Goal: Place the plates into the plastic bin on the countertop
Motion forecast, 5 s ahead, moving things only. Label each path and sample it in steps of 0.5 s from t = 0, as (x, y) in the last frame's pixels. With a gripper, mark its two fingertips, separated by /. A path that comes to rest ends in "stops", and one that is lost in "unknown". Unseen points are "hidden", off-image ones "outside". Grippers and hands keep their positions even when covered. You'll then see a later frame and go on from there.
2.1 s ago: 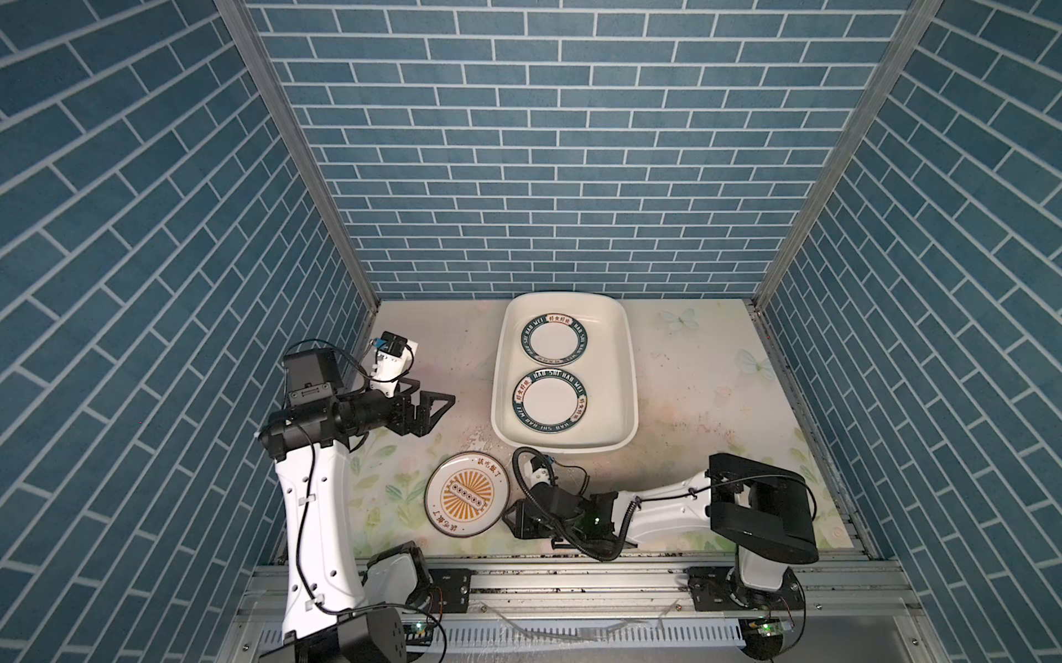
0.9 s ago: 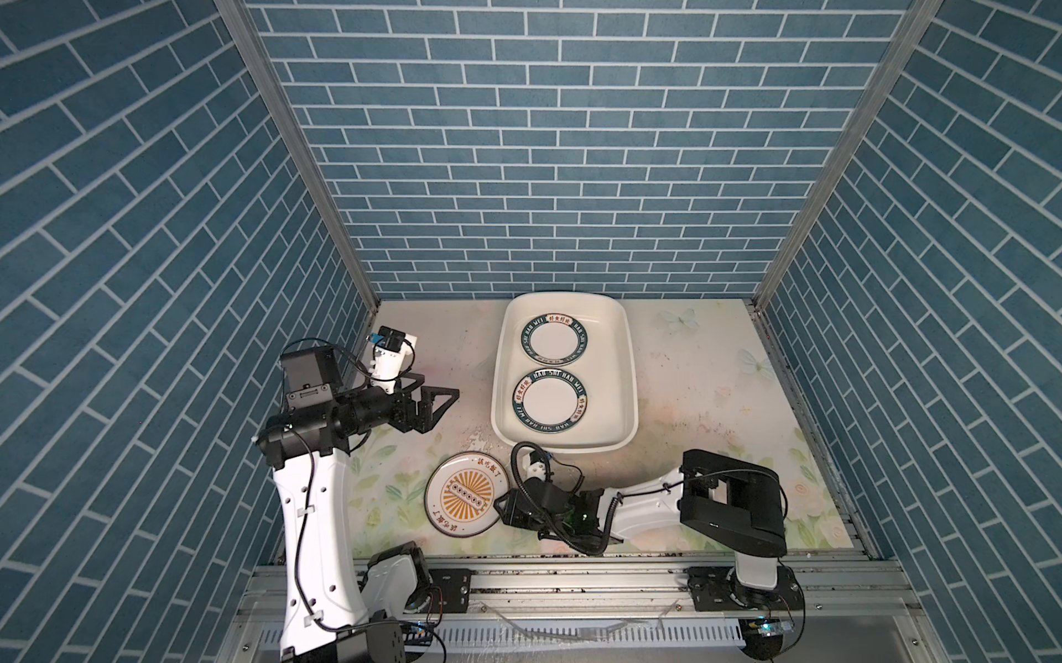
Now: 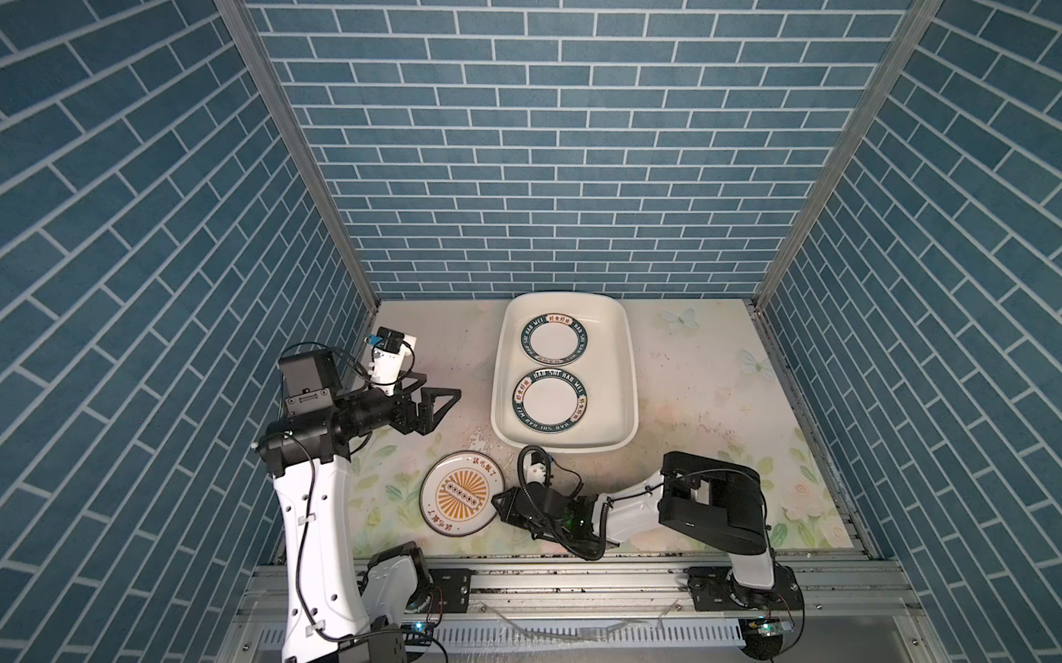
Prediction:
white plate with orange sunburst: (461, 494) (460, 495) (458, 497) (455, 494) (446, 496) (445, 489) (461, 432) (512, 377) (547, 366) (552, 379) (553, 390)
robot's left gripper: (427, 377)/(459, 393) (427, 375)/(459, 390) (426, 372)/(459, 386) (426, 371)/(458, 383) (418, 349)/(453, 364) (413, 339)/(451, 355) (415, 339)/(452, 357) (445, 370)/(475, 385) (461, 381)/(490, 399) (469, 380)/(496, 397) (472, 374)/(499, 392)
robot's right gripper: (493, 498)/(498, 500) (497, 496)/(498, 496) (496, 495)/(497, 496) (492, 492)/(493, 492) (485, 490)/(486, 490) (483, 476)/(484, 476) (486, 422)/(487, 422) (548, 365)/(549, 366) (586, 358)/(587, 358) (585, 377)/(586, 377) (585, 388)/(586, 388)

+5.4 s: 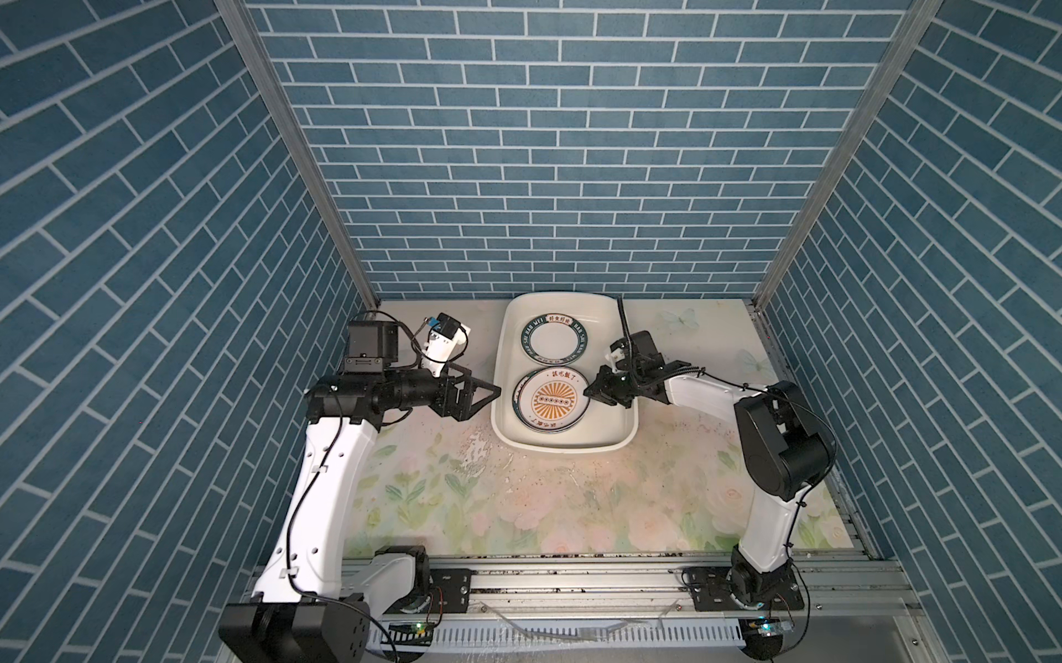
robot's left gripper: (472, 374)/(499, 391) (472, 374)/(499, 391) (471, 373)/(499, 392) (472, 374)/(500, 392) (472, 374)/(500, 392) (472, 374)/(500, 392) (466, 373)/(497, 392) (434, 370)/(476, 380) (413, 384)/(458, 387) (415, 406)/(456, 408) (417, 407)/(457, 407)
robot's right gripper: (585, 392)/(585, 393) (582, 392)/(583, 392) (581, 392)/(584, 394) (582, 393)/(586, 396) (583, 395)/(588, 398) (585, 392)/(590, 395) (585, 383)/(591, 386) (622, 328)/(639, 335) (680, 359)/(716, 372) (713, 392)/(754, 404) (726, 409)/(768, 421)

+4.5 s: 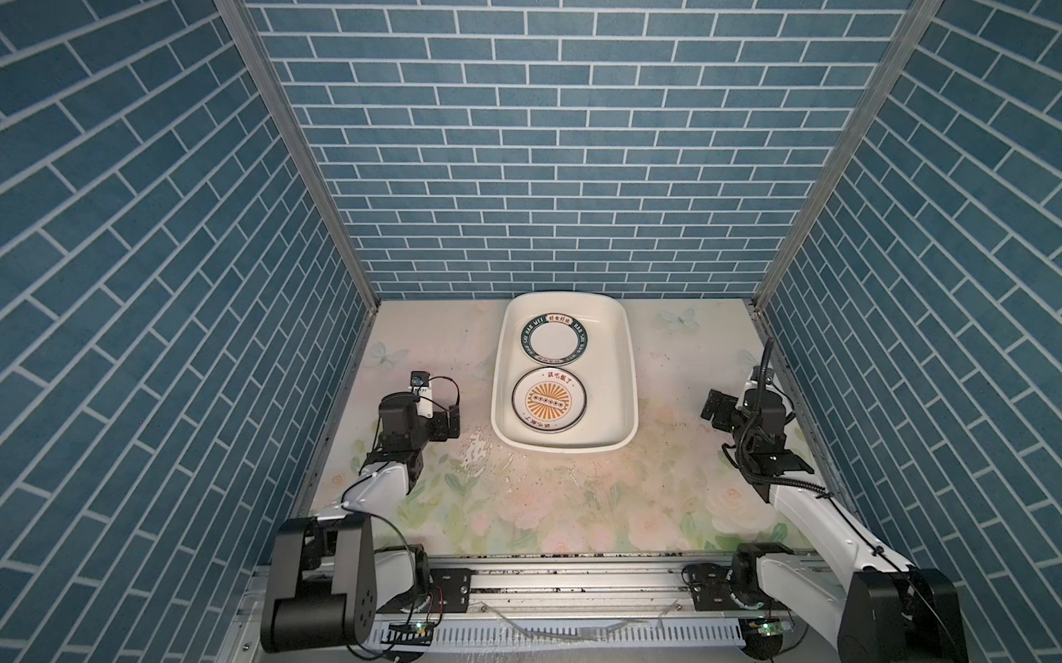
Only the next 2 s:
robot's left gripper: (415, 406)/(456, 408) (417, 407)/(457, 407) (425, 385)/(464, 390) stops
robot's right gripper: (713, 392)/(754, 404) (726, 409)/(768, 421) (735, 392)/(774, 405) (720, 386)/(756, 395) (704, 387)/(742, 392)

